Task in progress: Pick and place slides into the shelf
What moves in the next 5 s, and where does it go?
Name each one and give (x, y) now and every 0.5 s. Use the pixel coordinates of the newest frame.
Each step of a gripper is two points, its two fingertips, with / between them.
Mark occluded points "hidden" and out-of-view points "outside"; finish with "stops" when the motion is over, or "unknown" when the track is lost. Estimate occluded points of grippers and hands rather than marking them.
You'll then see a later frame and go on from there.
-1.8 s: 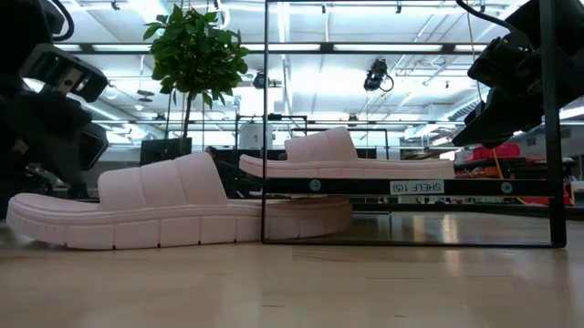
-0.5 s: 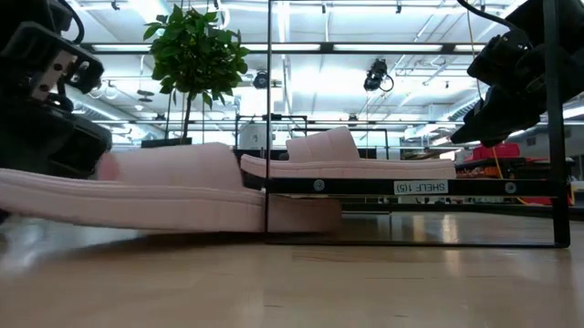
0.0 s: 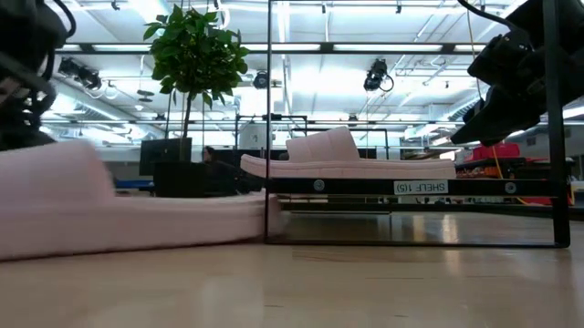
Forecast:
pink slide sandal: (96, 210) (64, 220) (114, 73) (79, 162) (50, 233) stops
robot's left gripper: outside outside outside outside outside (45, 83)/(27, 58) (116, 28)/(101, 13) (115, 24)/(102, 14) outside outside outside
robot's right gripper: (456, 140)/(455, 140) (456, 140)/(455, 141) (454, 137)/(453, 138) (454, 137)/(453, 138) (445, 128)/(444, 129) (445, 128)/(445, 129) (443, 123)/(442, 124) (438, 122)/(438, 124) (438, 129)/(438, 130) (440, 146)/(440, 147) (446, 144)/(446, 145)

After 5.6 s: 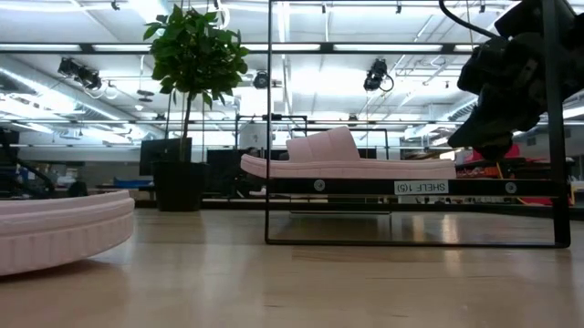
pink slide sandal: (50, 233) (50, 233) (50, 233) (50, 233) (50, 233) (50, 233) (50, 231) (50, 227) (55, 228) (62, 232) (63, 233)
robot's right gripper: (453, 143)/(453, 144) (453, 143)/(453, 144) (453, 143)/(452, 144) (453, 143)/(452, 144) (453, 143)/(452, 144) (457, 142)/(456, 143) (457, 142)/(456, 143) (457, 141)/(456, 142) (460, 137)/(459, 138) stops

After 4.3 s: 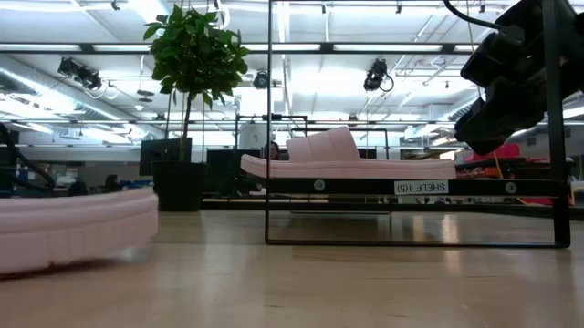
pink slide sandal: (62, 231) (63, 233) (64, 234) (64, 234) (77, 237) (76, 235) (75, 233) (75, 233) (75, 233) (82, 229) (92, 224)

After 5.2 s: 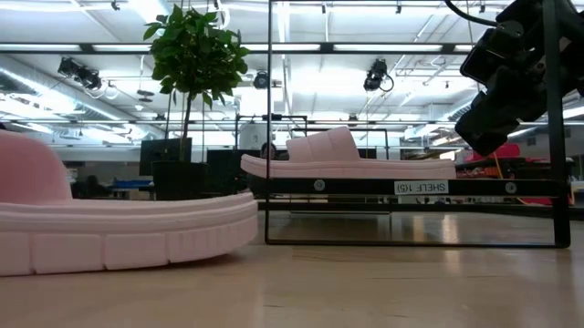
pink slide sandal: (96, 222) (105, 222) (108, 187) hidden hidden (401, 6) (355, 34) (367, 62) (373, 78) (365, 121) (366, 140)
robot's left gripper: outside outside outside outside outside outside outside (330, 18)/(331, 16) (320, 25)/(321, 22) (309, 65)/(310, 63) (302, 102)/(304, 99)
robot's right gripper: (464, 126)/(462, 127) (463, 126)/(462, 128) (461, 127)/(460, 128) (464, 134)/(463, 135) (462, 117)/(462, 117) (471, 82)/(471, 82) (503, 77)/(503, 77) (520, 61)/(520, 61) (524, 59)/(524, 59) stops

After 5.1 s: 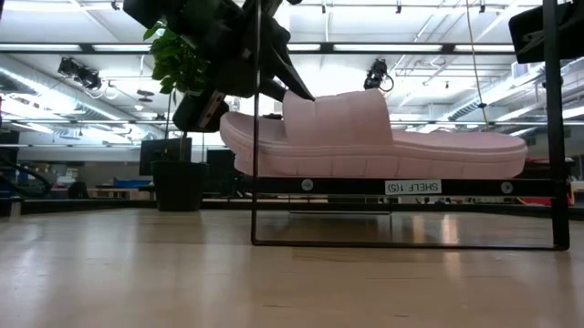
robot's left gripper: (300, 104)/(303, 101) (290, 127)/(296, 119) (283, 135)/(303, 109) (224, 129)/(253, 96) (194, 96)/(207, 84) (230, 97)/(231, 90) (178, 41)/(177, 39) (178, 23)/(178, 23) outside outside outside
robot's right gripper: (524, 62)/(524, 62) (525, 62)/(525, 62) (532, 62)/(531, 62) (532, 62)/(532, 62) (504, 63)/(503, 63) (498, 53)/(498, 53) (493, 51)/(493, 51) (480, 54)/(480, 54) (475, 61)/(475, 61) stops

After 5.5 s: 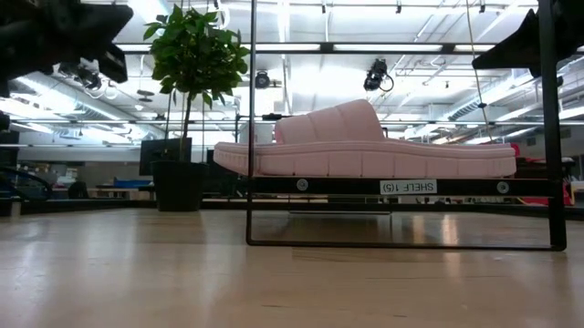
robot's left gripper: (132, 12)/(131, 11) (125, 56)/(124, 55) (125, 59)/(123, 56) (128, 61)/(121, 55) (127, 60)/(123, 56) stops
robot's right gripper: (475, 64)/(475, 64) (475, 64)/(475, 64) (480, 66)/(480, 66) (492, 82)/(492, 82) (479, 74)/(479, 74) (434, 67)/(434, 67) (440, 68)/(440, 68) (448, 83)/(448, 83) (454, 99)/(454, 99) (459, 99)/(459, 99) (462, 99)/(462, 99)

